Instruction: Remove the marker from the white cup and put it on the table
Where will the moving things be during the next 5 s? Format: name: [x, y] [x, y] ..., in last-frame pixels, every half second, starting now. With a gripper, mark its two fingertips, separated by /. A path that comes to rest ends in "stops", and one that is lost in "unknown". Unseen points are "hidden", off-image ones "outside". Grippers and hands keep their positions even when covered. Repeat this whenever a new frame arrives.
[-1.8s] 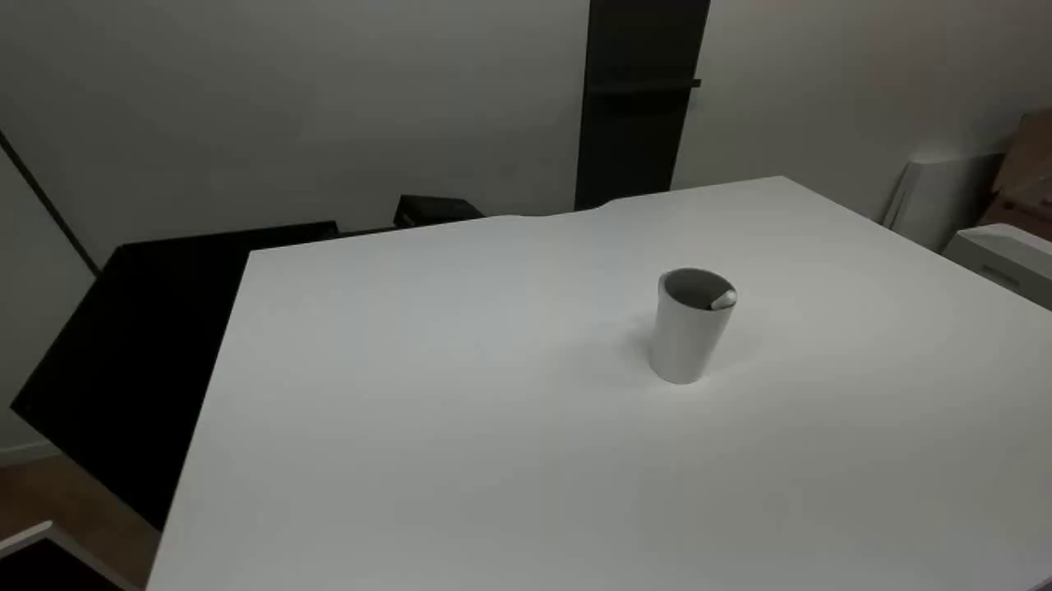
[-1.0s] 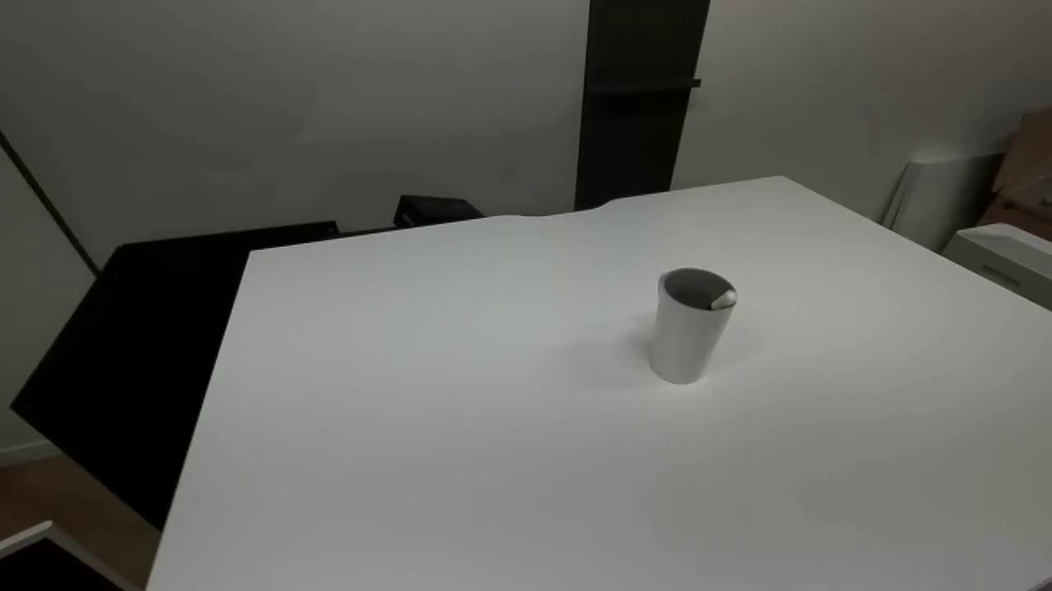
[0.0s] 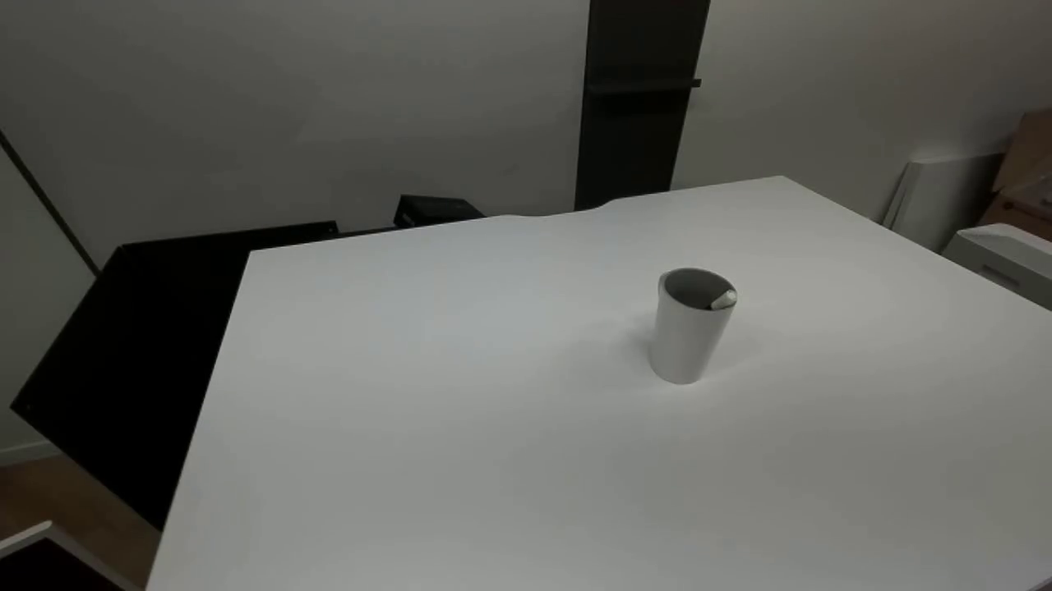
gripper: outside outside outside outside [866, 26]/[821, 80] [825, 184]/[787, 240] [811, 235]/[776, 289] [828, 236]/[794, 289] [819, 235]/[783, 288] [790, 227]/[754, 280] [782, 244]/[749, 297]

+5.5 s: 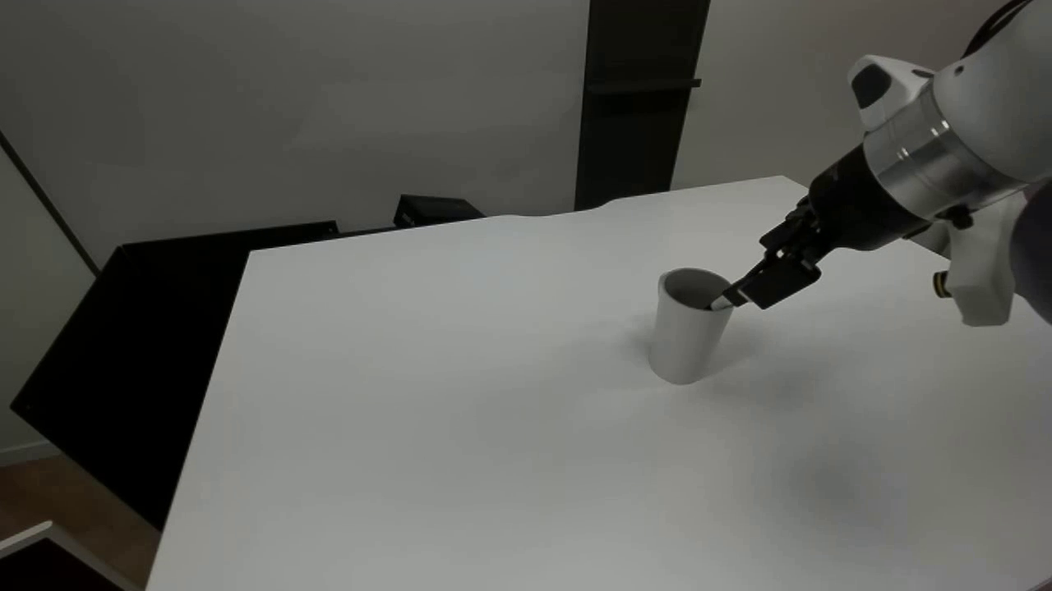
marker with white cap: [697, 330] [697, 330] hidden hidden [687, 315] [686, 312] [689, 306] [691, 285] [691, 253] [691, 219] [698, 206]
gripper: [766, 246]/[733, 295] [749, 249]/[716, 298] [742, 263]/[710, 311] [728, 276]/[706, 310] [715, 282]/[705, 296] [713, 278]/[704, 291] [717, 269]/[707, 282] [708, 254]/[698, 267] [704, 220]/[693, 232] [697, 171]/[685, 183] [691, 122]/[680, 136]

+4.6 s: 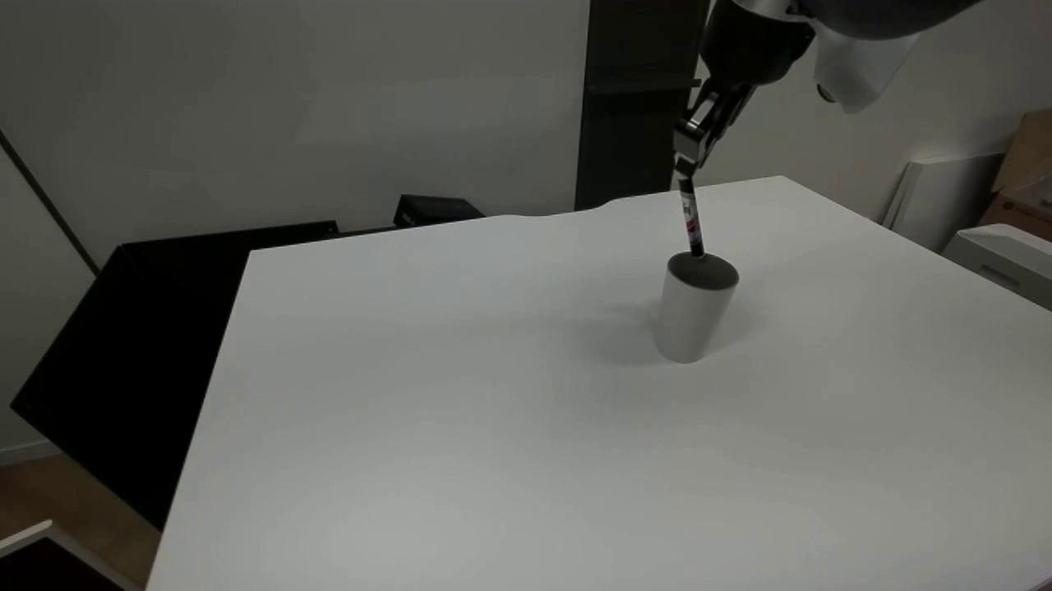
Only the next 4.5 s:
marker with white cap: [690, 210] [700, 205] [722, 239] [780, 343] [844, 420] [887, 478] [906, 502] [899, 488] [883, 464] [868, 442]
gripper: [694, 160]/[682, 172] [694, 122]/[683, 137] [711, 174]/[702, 191] [768, 284]/[760, 302] [823, 353]/[815, 370] [867, 408]/[856, 423] [883, 431]/[870, 444] [863, 418]/[849, 429] [835, 402]/[822, 412] [828, 389]/[813, 399]

